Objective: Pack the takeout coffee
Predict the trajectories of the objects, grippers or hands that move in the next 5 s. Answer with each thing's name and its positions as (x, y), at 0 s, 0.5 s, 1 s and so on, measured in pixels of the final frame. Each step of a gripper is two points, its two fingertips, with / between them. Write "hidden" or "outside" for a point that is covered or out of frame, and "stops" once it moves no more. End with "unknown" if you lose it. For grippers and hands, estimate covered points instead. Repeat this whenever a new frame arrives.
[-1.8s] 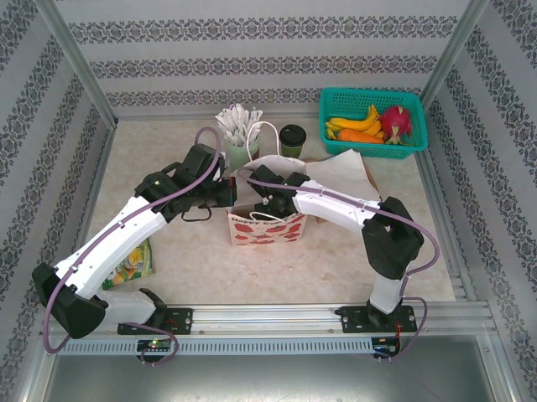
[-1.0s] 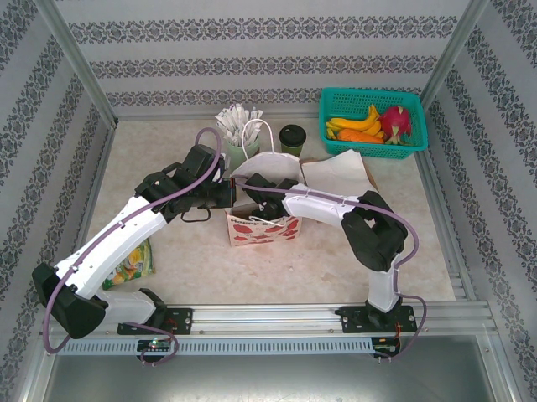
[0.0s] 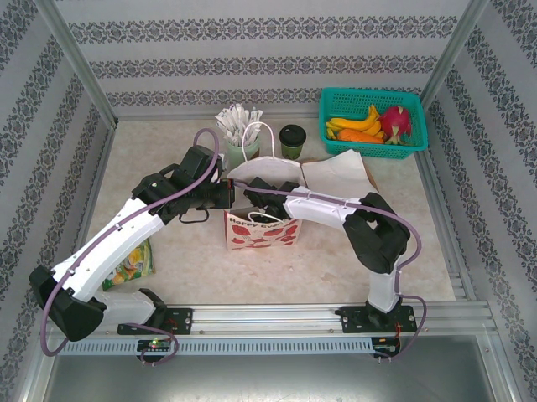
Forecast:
robot's left gripper: (231, 194)/(232, 194) (231, 193)/(231, 193) (231, 193)/(231, 193) (230, 194)/(231, 194) (231, 193)/(232, 193) (233, 195)/(233, 195) (234, 197)/(234, 197) (236, 198)/(236, 198) (231, 188)/(237, 190) (185, 171)/(220, 174) (175, 182)/(210, 180)
robot's right gripper: (268, 234)/(268, 234) (257, 218)/(265, 215) (251, 200)/(266, 193) (258, 182)/(283, 163) (278, 185)/(302, 165) (288, 192)/(309, 169) (287, 194)/(300, 171) (281, 187)/(287, 172) (284, 182)/(284, 182) (289, 190)/(290, 190) (283, 191)/(284, 191)

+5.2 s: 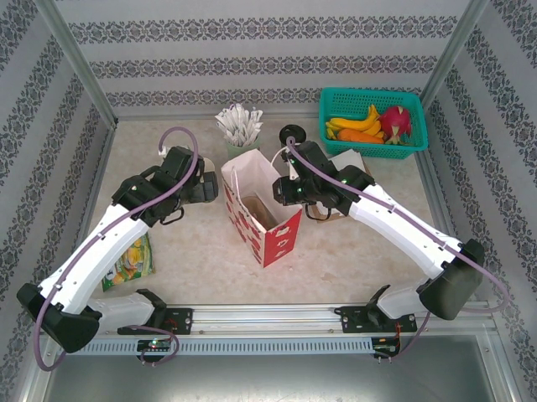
red and white paper gift bag: (261, 207) (261, 207) (261, 207) (251, 208) (242, 203) stops
brown cardboard cup carrier: (259, 217) (259, 217) (259, 217) (248, 216) (240, 213) stops
robot's left gripper: (173, 186)/(208, 183) (176, 214)/(209, 205) (189, 229)/(217, 213) (191, 230)/(218, 213) (180, 230)/(206, 211) (172, 226)/(198, 207) (166, 225)/(191, 205) stops
robot's right gripper: (277, 192)/(284, 191) (289, 184)/(317, 178) (309, 194)/(334, 203) (273, 211)/(297, 218) (268, 197)/(292, 204) (293, 147)/(321, 149) (283, 134)/(310, 133) (285, 132)/(310, 133) (280, 133)/(304, 135) stops

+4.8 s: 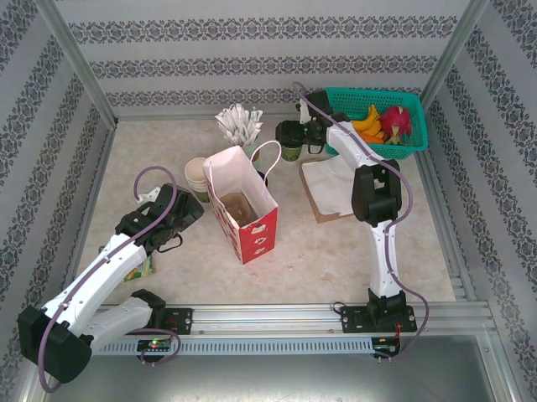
green coffee cup with black lid: (291, 143) (290, 143) (281, 147) (287, 170) (293, 193) (298, 212) (301, 213) stops
robot's left gripper: (167, 227)/(193, 208) (163, 223)/(189, 203) (162, 221)/(189, 203) (164, 220)/(193, 204) (172, 216)/(201, 202) stops
robot's right gripper: (280, 136)/(304, 139) (281, 136)/(300, 139) (271, 142)/(290, 143) (277, 167)/(296, 168) (299, 195)/(319, 196) (288, 206)/(309, 206) (290, 208)/(316, 207) (291, 205)/(320, 204) (289, 211)/(318, 210) (289, 213)/(318, 209) (290, 216)/(319, 211)

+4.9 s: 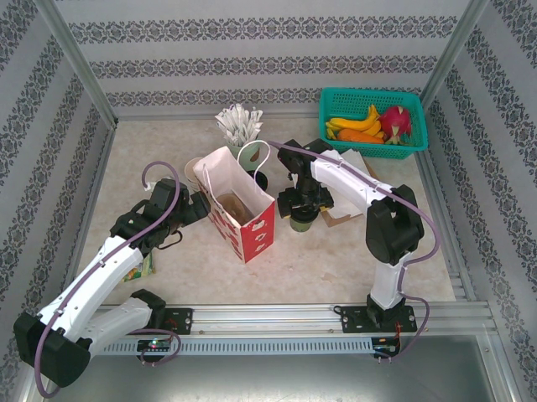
red and white paper gift bag: (237, 203) (237, 203) (237, 203) (237, 203) (237, 203) (238, 203) (242, 209) (250, 216) (255, 210) (259, 207) (260, 208)
brown cardboard cup carrier: (237, 214) (237, 214) (237, 214) (237, 214) (237, 214) (237, 214) (240, 217) (250, 227) hidden hidden hidden
green coffee cup with black lid: (303, 214) (303, 214) (306, 214) (311, 214) (315, 216) (318, 217) (329, 215) (330, 198) (312, 180) (289, 177) (275, 194)
robot's left gripper: (173, 215)/(202, 202) (173, 215)/(202, 203) (167, 213)/(196, 200) (157, 167)/(191, 161) (188, 145)/(214, 157) (201, 144)/(218, 155) (221, 163)/(223, 164) (222, 178)/(223, 178) (222, 174)/(222, 174) (227, 174)/(227, 174) (228, 175)/(228, 175)
robot's right gripper: (290, 216)/(319, 211) (290, 216)/(318, 211) (294, 217)/(319, 212) (302, 219)/(327, 213) (306, 221)/(331, 215) (307, 220)/(333, 214) (320, 221)/(347, 214) (325, 204)/(354, 197) (308, 185)/(337, 176) (284, 183)/(311, 172) (270, 201)/(294, 191)

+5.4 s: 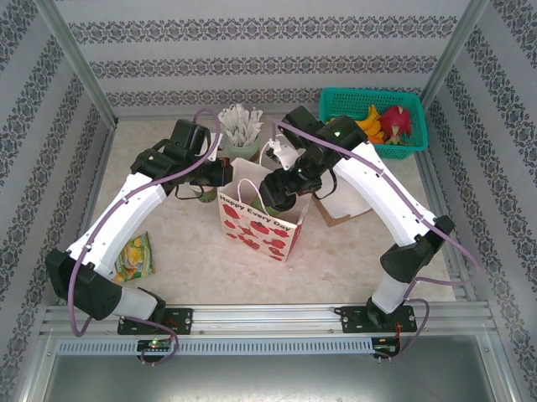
red and white paper gift bag: (262, 209) (262, 210) (263, 211) (269, 215) (270, 218) (270, 218) (269, 219) (268, 219) (266, 219) stops
green coffee cup with black lid: (272, 199) (272, 204) (273, 209) (275, 216) (275, 224) (275, 224) stops
robot's left gripper: (232, 175)/(232, 175) (233, 176)/(234, 176) (235, 177)/(235, 177) (241, 180)/(241, 180) (243, 179)/(243, 179) (242, 180)/(242, 180) stops
robot's right gripper: (267, 203)/(291, 195) (273, 202)/(298, 192) (266, 219)/(287, 205) (272, 221)/(292, 204) (271, 229)/(289, 211) (270, 230)/(290, 214) (271, 234)/(290, 217) (271, 235)/(290, 219) stops

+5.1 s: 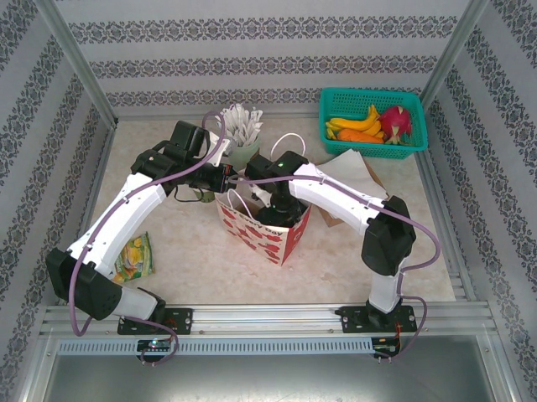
green coffee cup with black lid: (271, 225) (270, 222) (270, 219) (269, 216) (268, 205) (273, 208) (276, 214) (276, 220) (277, 222) stops
robot's right gripper: (270, 235)/(291, 221) (271, 235)/(293, 221) (271, 234)/(293, 220) (267, 225)/(290, 212) (264, 206)/(288, 194) (270, 209)/(294, 195) (276, 221)/(297, 204) (275, 230)/(295, 212) (276, 232)/(295, 215) stops

